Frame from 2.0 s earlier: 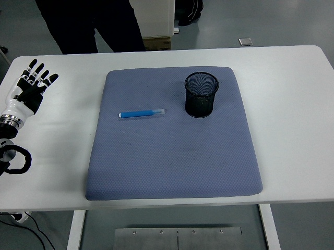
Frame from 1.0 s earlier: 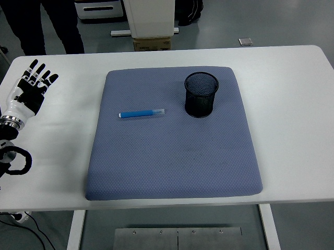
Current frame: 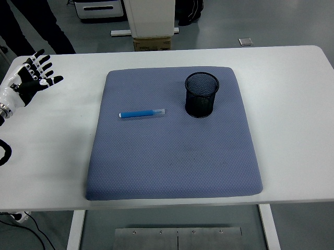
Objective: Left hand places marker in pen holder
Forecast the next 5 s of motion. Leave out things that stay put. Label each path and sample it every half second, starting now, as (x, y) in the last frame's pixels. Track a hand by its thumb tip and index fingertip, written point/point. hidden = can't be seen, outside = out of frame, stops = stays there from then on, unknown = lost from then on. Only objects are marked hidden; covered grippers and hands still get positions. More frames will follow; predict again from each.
blue marker with translucent cap: (141, 114) (141, 114) (141, 114) (141, 114) (141, 114) (141, 114) (141, 114) (141, 114) (141, 116) (140, 119) (140, 120)
white and black five-fingered robot hand: (63, 78)/(53, 72) (86, 78)/(76, 68) (116, 80)/(108, 57) (131, 102)/(143, 69) (135, 118)/(158, 82) (138, 125)/(161, 92) (135, 127)/(159, 96) (138, 126)/(159, 105) (142, 125)/(158, 113) (143, 124)/(156, 117) (144, 124)/(155, 120)

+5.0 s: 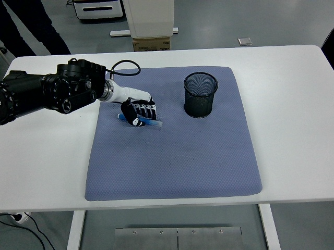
blue marker with translucent cap: (140, 120) (142, 119) (143, 115) (147, 107) (148, 99) (150, 92) (154, 85) (167, 74) (187, 67) (216, 71) (216, 69)
white and black five-fingered robot hand: (144, 124)/(155, 120) (144, 124)/(153, 122) (145, 121)/(154, 118) (148, 114)/(157, 112) (149, 106)/(159, 103) (151, 99)/(161, 96) (155, 91)/(165, 88) (167, 80)/(177, 77) (186, 73)/(198, 69) (214, 77)/(226, 71) (215, 75)/(226, 67)

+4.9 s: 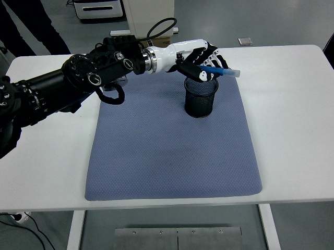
blue marker with translucent cap: (217, 71) (211, 65) (206, 60) (205, 57) (208, 57) (209, 63) (206, 96) (193, 94) (196, 96) (199, 98) (194, 95)
white and black five-fingered robot hand: (216, 77)/(228, 69) (211, 71)/(221, 61) (207, 65)/(215, 55) (206, 63)/(213, 52) (208, 63)/(216, 51) (210, 68)/(217, 56) (214, 73)/(208, 59) (208, 64)/(198, 43) (136, 60)/(124, 51) (86, 67)/(75, 64) (58, 69)/(49, 68)

